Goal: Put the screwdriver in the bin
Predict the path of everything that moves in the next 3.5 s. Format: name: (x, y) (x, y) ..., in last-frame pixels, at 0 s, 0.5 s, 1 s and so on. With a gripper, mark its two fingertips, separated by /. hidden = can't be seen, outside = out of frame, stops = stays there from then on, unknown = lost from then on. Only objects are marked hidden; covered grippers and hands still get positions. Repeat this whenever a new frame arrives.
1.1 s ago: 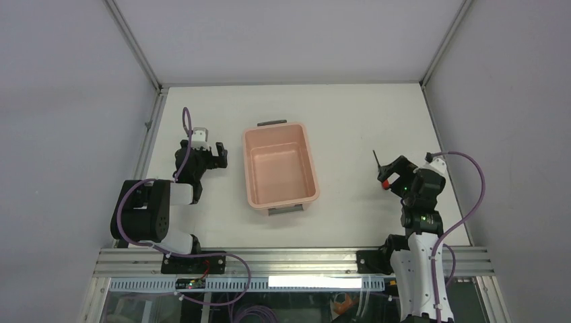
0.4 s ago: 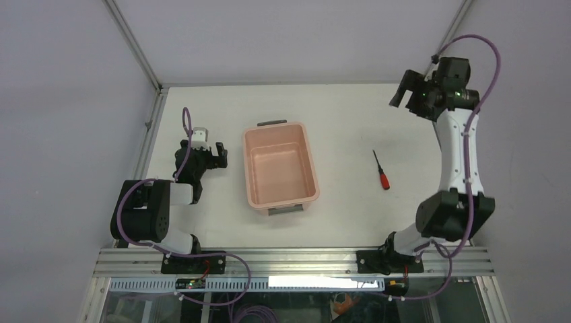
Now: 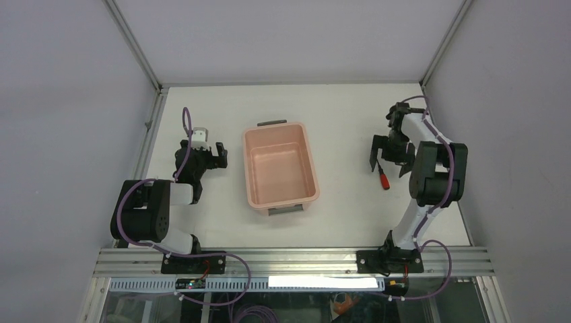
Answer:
red-handled screwdriver: (381, 170) (382, 157) (383, 131) (311, 147) (277, 168) (279, 177) stops
robot's right gripper: (374, 170)/(399, 175) (384, 178)/(384, 178) (386, 135)/(388, 135) (295, 147)/(297, 147) (280, 182)/(282, 181) (278, 181)/(287, 179) (267, 141)/(293, 132) (338, 146)/(363, 143)

